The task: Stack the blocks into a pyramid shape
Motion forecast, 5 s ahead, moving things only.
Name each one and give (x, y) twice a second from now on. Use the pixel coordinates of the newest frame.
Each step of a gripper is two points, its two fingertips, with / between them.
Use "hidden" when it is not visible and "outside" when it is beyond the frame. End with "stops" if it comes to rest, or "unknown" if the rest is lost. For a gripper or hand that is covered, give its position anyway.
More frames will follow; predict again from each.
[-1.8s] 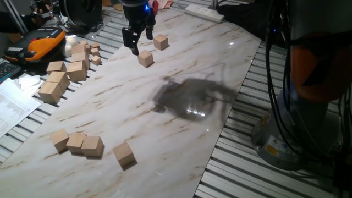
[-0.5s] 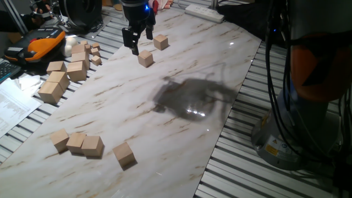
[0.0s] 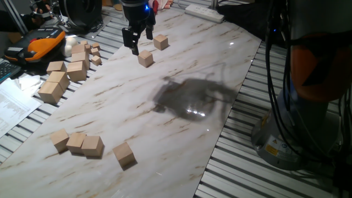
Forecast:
gripper: (136, 53)/(150, 39) (136, 53)/(150, 39) (139, 53)/(148, 41) (143, 51)/(146, 46) (144, 49)/(144, 49) (144, 49)/(144, 49) (144, 49)/(144, 48) (139, 48)/(145, 41) (138, 42)/(144, 35) (143, 43)/(150, 36) (143, 47)/(150, 41)

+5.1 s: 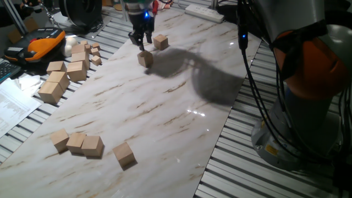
wooden cube: (145, 59) (145, 59) (145, 59) (145, 59) (145, 59) (145, 59) (145, 59) (148, 61) (154, 67) (160, 72) (158, 74)
gripper: (142, 49)/(149, 42) (141, 54)/(150, 44) (139, 50)/(149, 41) (139, 50)/(149, 41) (138, 55)/(148, 46) (141, 58)/(150, 49) (144, 61)/(150, 54) (144, 59)/(150, 53) (148, 65)/(156, 59) (156, 73)/(165, 69) (154, 75)/(165, 71)

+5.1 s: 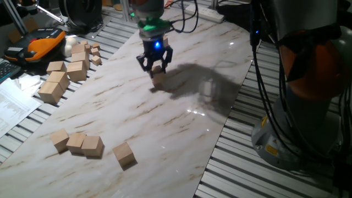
wooden cube: (158, 75) (154, 79) (152, 82) stops
gripper: (153, 76)/(163, 72) (148, 81)/(160, 78) (146, 84)/(157, 83) (145, 84)/(157, 84) (142, 82)/(158, 84) (137, 75)/(157, 76) (134, 63)/(154, 61) (135, 54)/(155, 49) (139, 46)/(159, 39) (148, 42)/(165, 33) (152, 38)/(169, 29)

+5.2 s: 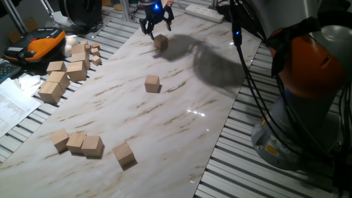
wooden cube: (161, 42) (161, 42) (161, 42) (161, 42) (162, 42) (162, 42) (162, 42) (163, 44) (163, 51) stops
gripper: (153, 38)/(169, 30) (154, 39)/(168, 29) (154, 38)/(168, 27) (154, 40)/(167, 30) (156, 42)/(167, 34) (159, 43)/(166, 37) (157, 40)/(166, 35) (157, 44)/(167, 41) (158, 50)/(168, 48) stops

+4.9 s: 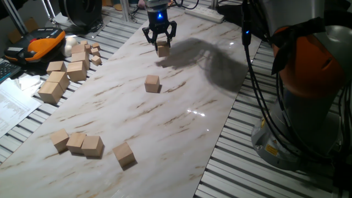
wooden cube: (163, 49) (162, 51) (158, 56) (156, 65) (153, 70) (153, 72) (153, 74) stops
gripper: (157, 49)/(168, 47) (157, 51)/(168, 48) (152, 57)/(163, 56) (150, 65)/(161, 65) (149, 68)/(160, 69) (148, 72)/(159, 74) (149, 73)/(160, 75) stops

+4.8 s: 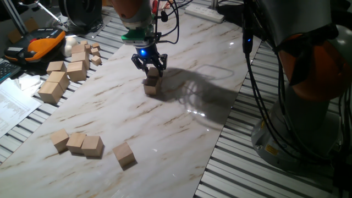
wooden cube: (151, 86) (151, 86) (151, 88) (149, 91) (147, 95) stops
wooden cube: (154, 76) (154, 76) (153, 77) (152, 81) (150, 85) (149, 86) stops
gripper: (149, 75)/(160, 75) (149, 75)/(160, 75) (149, 76)/(160, 76) (146, 79)/(157, 81) (145, 84)/(156, 86) (144, 85)/(155, 87) (144, 86)/(155, 87) (144, 86)/(155, 87) (143, 86)/(155, 88) (141, 85)/(156, 87) (138, 83)/(158, 85)

